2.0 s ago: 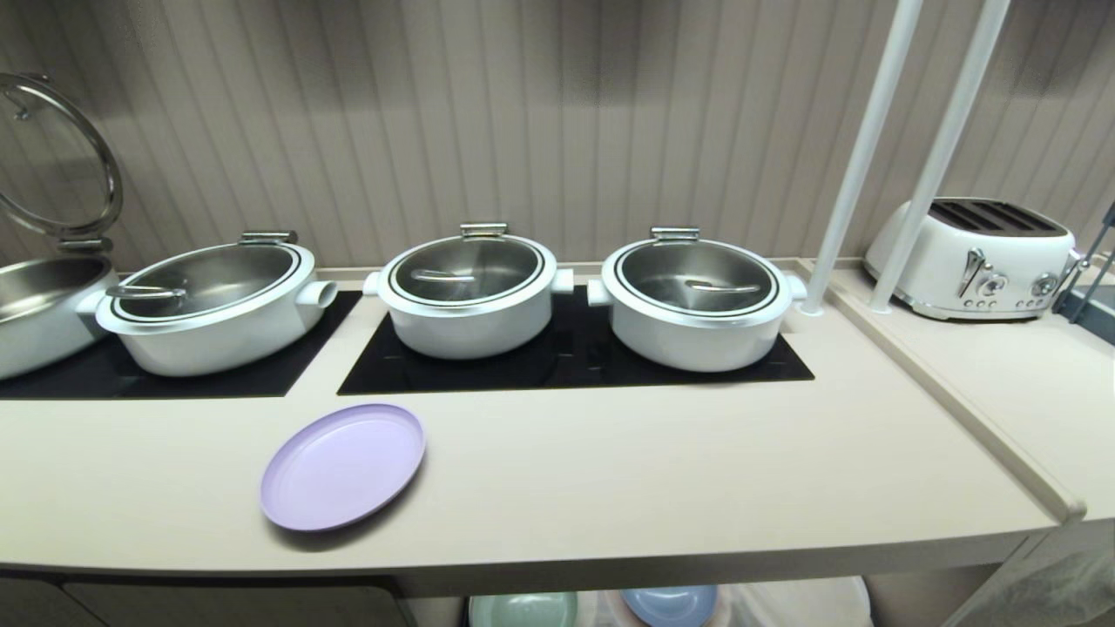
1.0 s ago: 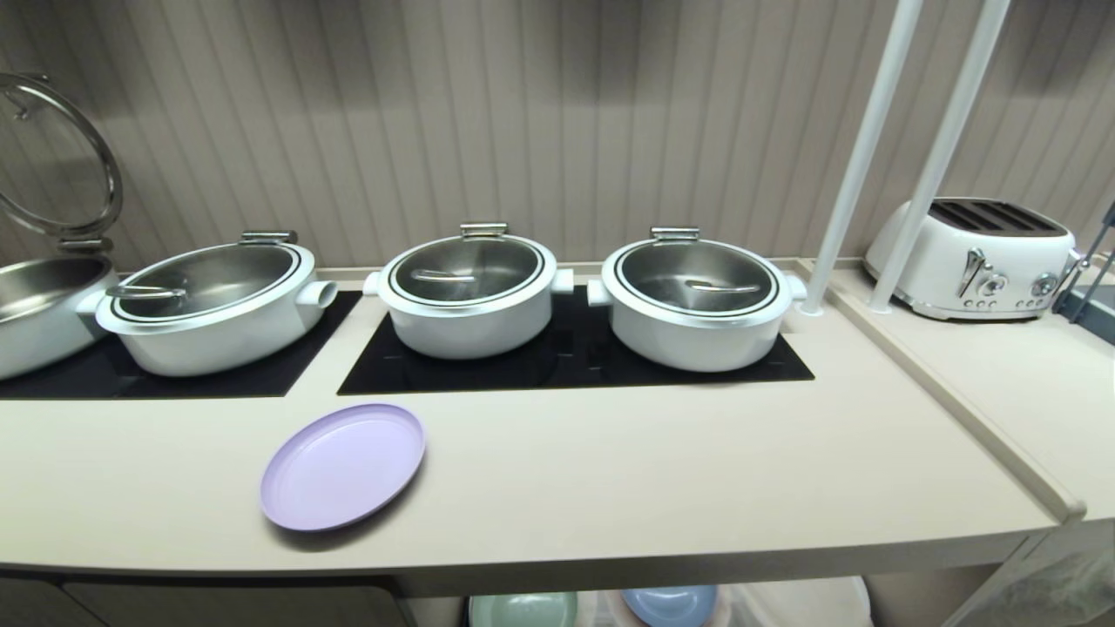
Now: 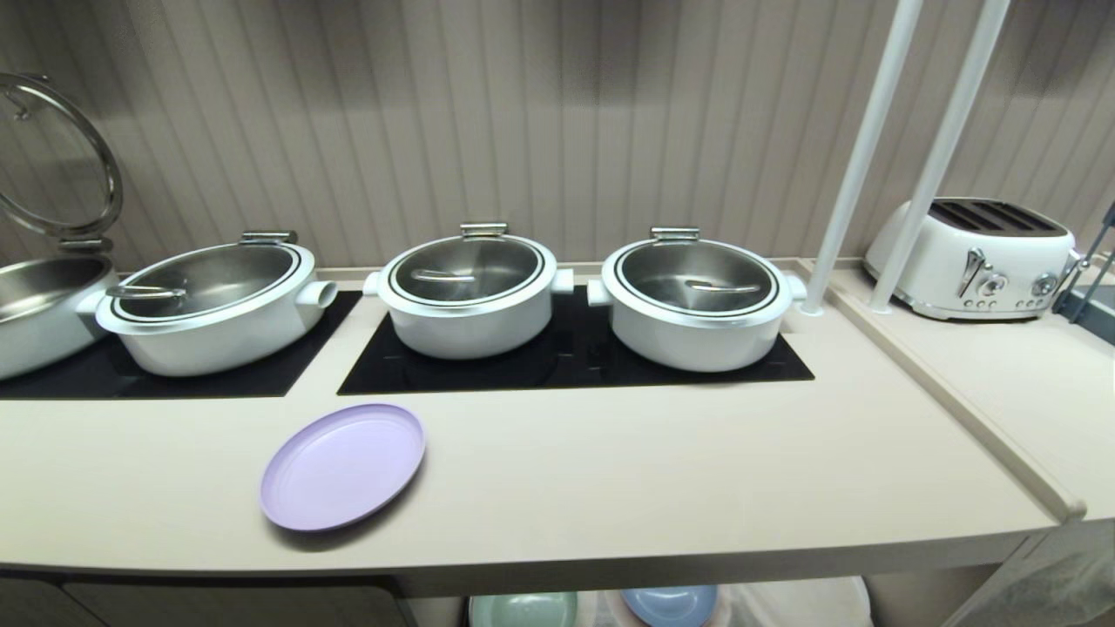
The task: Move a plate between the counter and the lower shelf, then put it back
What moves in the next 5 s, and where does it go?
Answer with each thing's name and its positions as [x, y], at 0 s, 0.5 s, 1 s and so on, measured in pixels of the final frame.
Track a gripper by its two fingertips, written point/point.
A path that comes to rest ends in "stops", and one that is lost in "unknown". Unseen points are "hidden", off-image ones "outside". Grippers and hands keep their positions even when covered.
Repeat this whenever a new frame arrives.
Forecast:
robot's left gripper: outside outside outside outside outside outside [96, 436]/[100, 435] [160, 483]/[163, 482] [191, 488]/[197, 487] [193, 473]/[249, 459] [200, 471]/[274, 454]

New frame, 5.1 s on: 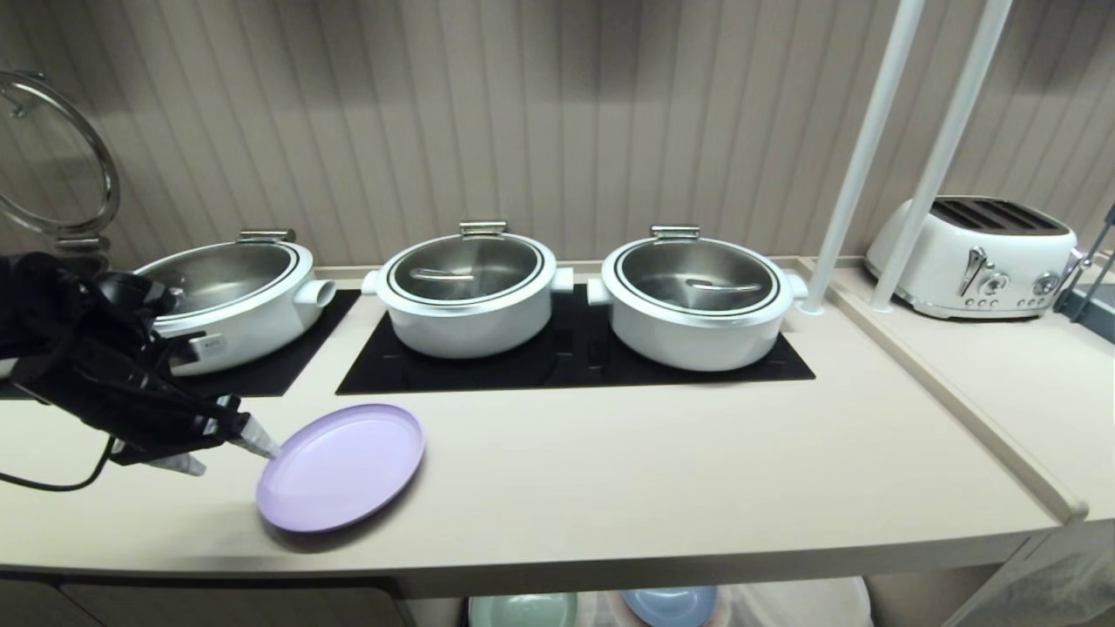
purple plate: [343, 467] [343, 467] [343, 467] [343, 467] [346, 471] [353, 480] [355, 485] [350, 484] [338, 507] [326, 565] [323, 612]
robot's left gripper: [202, 471]/[276, 454] [234, 486]/[308, 469] [248, 499]/[322, 483] [252, 498]/[326, 482] [264, 491]/[318, 479] [286, 492]/[292, 491] [278, 496]/[283, 495] [268, 489]/[273, 487] [247, 522]/[252, 519] [214, 604]/[220, 600] outside

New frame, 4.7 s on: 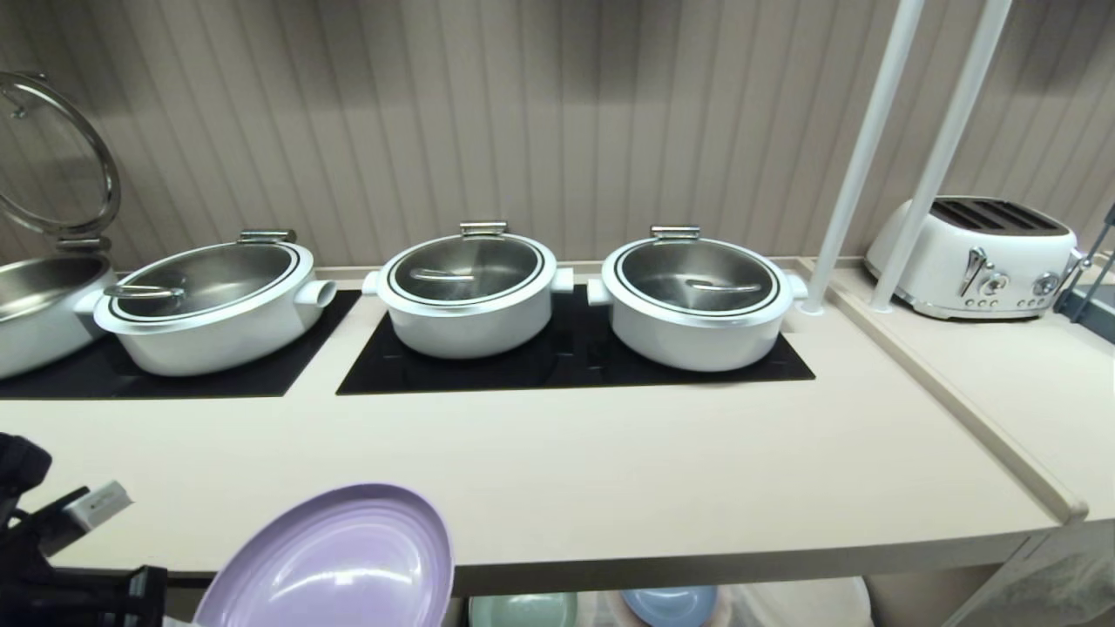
purple plate: [321, 599] [325, 622] stops

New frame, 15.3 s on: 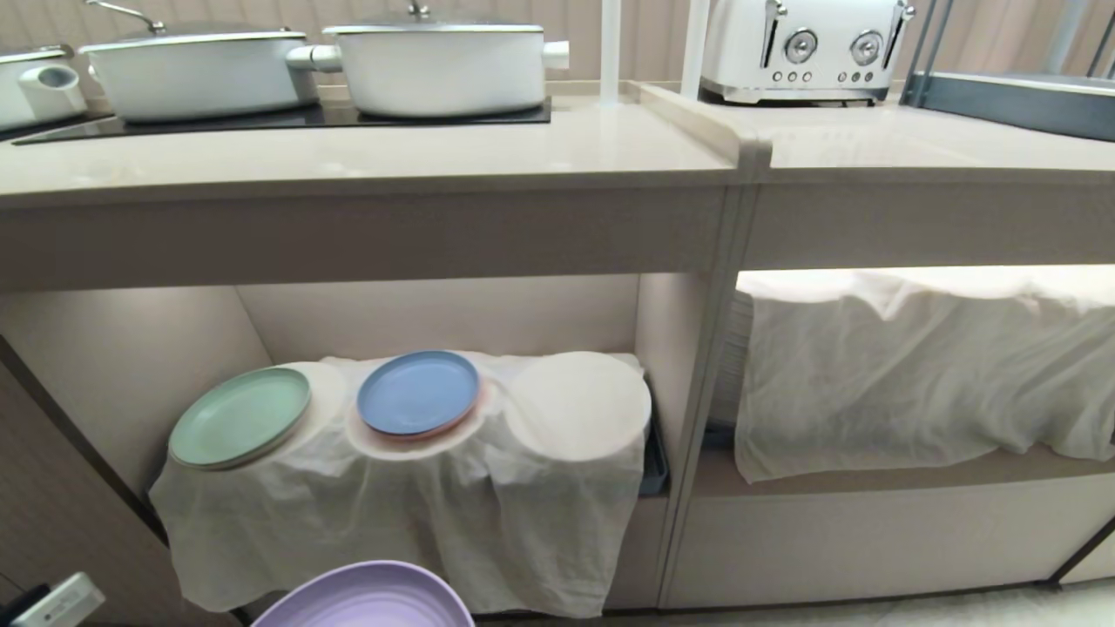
purple plate: [338, 625] [338, 625] [338, 625] [340, 625] [345, 605] [385, 551] [442, 506] [498, 466] [544, 428] [561, 407] [575, 389]
robot's left gripper: outside outside outside outside outside [269, 572]/[274, 570] [351, 518]/[355, 515] [415, 487]/[420, 484] [471, 462]/[474, 458] [493, 443]/[496, 439] [517, 422]/[519, 419]

